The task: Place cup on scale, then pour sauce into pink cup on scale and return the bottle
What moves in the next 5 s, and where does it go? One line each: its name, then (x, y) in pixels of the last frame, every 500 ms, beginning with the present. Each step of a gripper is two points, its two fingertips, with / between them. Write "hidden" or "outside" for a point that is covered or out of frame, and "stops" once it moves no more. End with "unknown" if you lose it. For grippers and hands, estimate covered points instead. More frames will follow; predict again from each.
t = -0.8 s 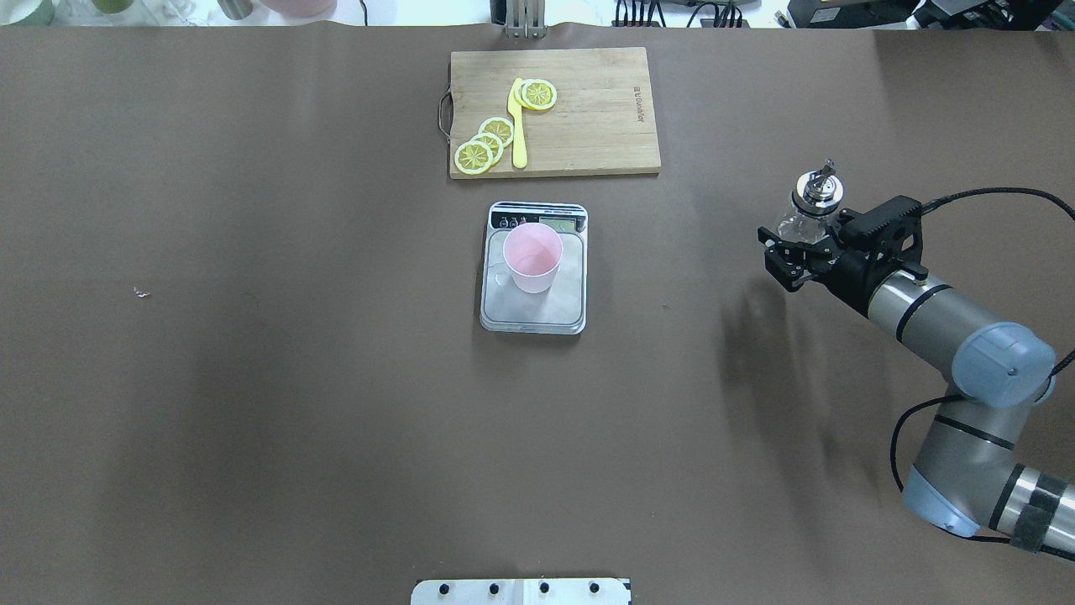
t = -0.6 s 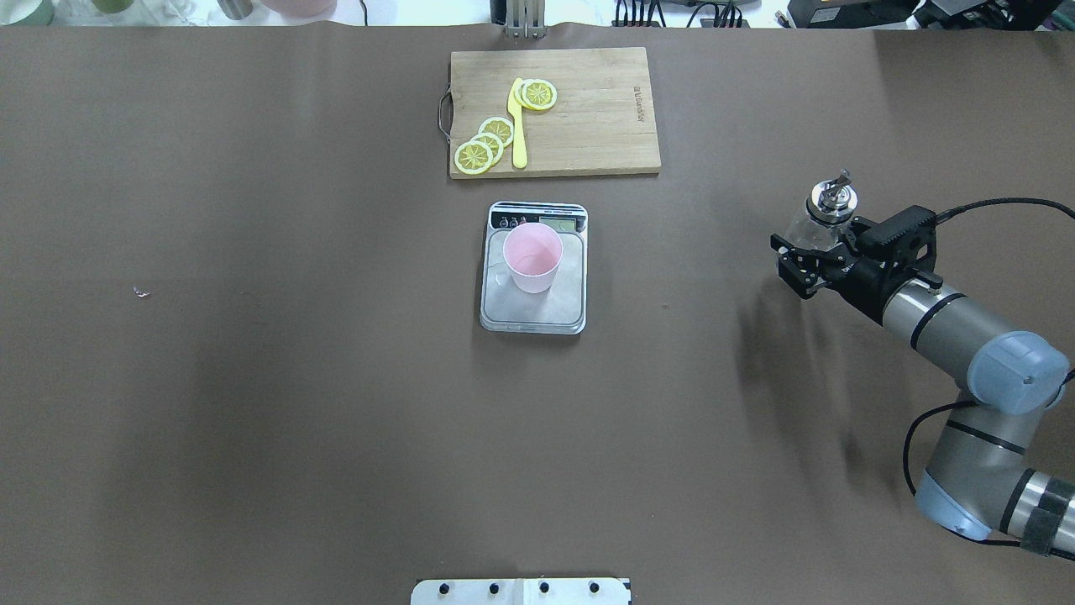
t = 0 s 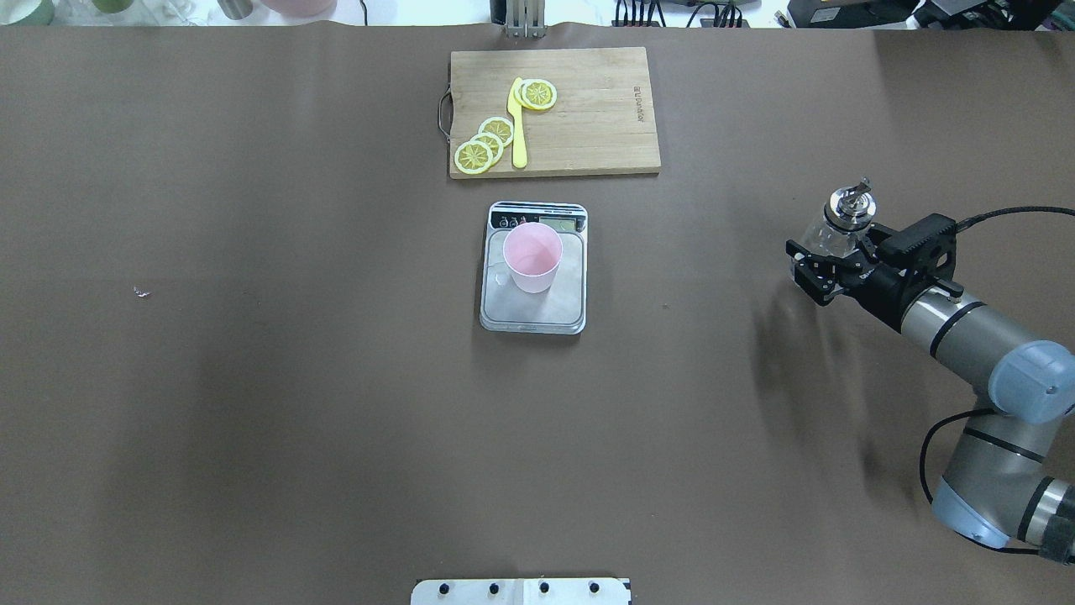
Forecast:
clear glass bottle with metal spout: (830, 235) (834, 240) (830, 247) (825, 252) (824, 257) (830, 257) stops
robot's right gripper: (790, 244)/(827, 224) (793, 247)/(829, 228) (788, 255)/(824, 236) (784, 257)/(820, 238) (784, 260)/(822, 240) (784, 266)/(834, 240) (798, 270)/(850, 244) (800, 274)/(852, 249) (809, 291)/(860, 265) (831, 312)/(881, 285) (883, 333)/(933, 304)

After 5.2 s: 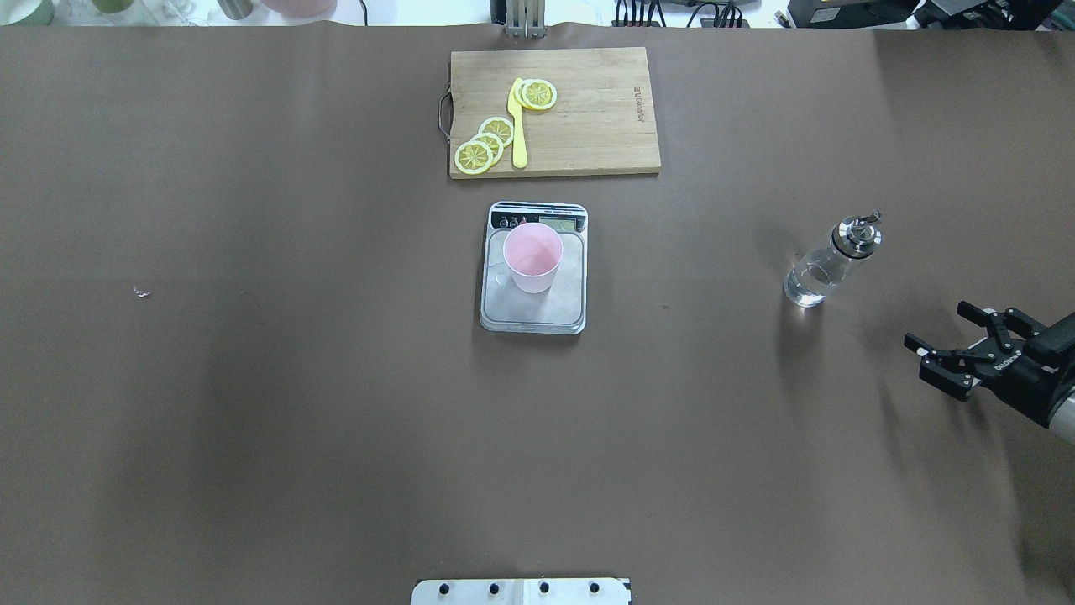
robot's right gripper: (902, 335)/(953, 306) (954, 305)/(1006, 279) (993, 239)/(1041, 218) (1018, 167)/(1067, 147) (1035, 128)/outside (1072, 144)/outside outside outside outside outside outside

